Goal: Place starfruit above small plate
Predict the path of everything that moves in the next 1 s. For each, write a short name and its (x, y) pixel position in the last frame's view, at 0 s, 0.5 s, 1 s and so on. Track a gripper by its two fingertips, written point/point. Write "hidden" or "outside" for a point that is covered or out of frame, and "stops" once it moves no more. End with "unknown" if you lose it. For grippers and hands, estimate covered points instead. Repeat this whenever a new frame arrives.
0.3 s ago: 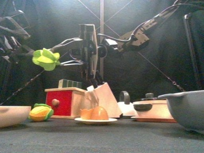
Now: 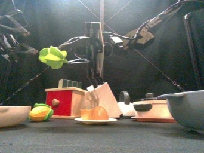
green plush starfruit: (53, 57) (85, 68) (112, 90)
left gripper: (30, 34)/(38, 52) (27, 36)/(36, 53) (28, 38)/(36, 56)
right gripper: (55, 50)/(60, 62) (87, 60)/(91, 71) (112, 85)/(119, 91)

